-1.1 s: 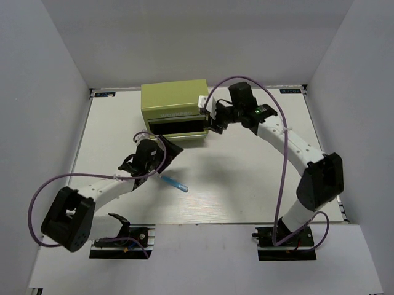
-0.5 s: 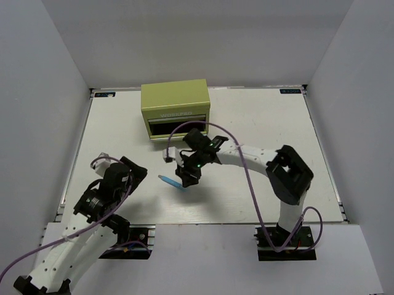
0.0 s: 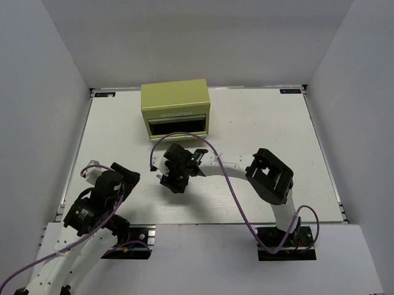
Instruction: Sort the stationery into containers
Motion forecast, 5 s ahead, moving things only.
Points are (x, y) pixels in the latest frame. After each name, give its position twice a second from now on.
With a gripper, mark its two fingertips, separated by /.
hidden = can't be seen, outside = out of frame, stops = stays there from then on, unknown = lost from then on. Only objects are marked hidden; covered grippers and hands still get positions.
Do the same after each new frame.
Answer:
blue pen: (171, 182) (172, 179) (174, 174) hidden (175, 127) hidden hidden hidden hidden hidden hidden
robot's left gripper: (125, 190)/(138, 174) (126, 189)/(138, 174) (128, 188)/(140, 173) (130, 187)/(142, 172) (131, 187)/(143, 172) (133, 184)/(145, 170) (133, 185)/(146, 170) (135, 185)/(147, 171) (136, 184)/(148, 170) (138, 183)/(151, 169) (139, 180)/(152, 166)
robot's right gripper: (174, 192)/(176, 182) (175, 187)/(177, 180) (181, 176)/(181, 173) (184, 118)/(185, 115) (184, 127)/(184, 125) (186, 128)/(186, 126) (185, 128)/(185, 128) (180, 143)/(180, 143) (181, 141)/(181, 141) (181, 129)/(181, 129) (187, 142)/(187, 137)

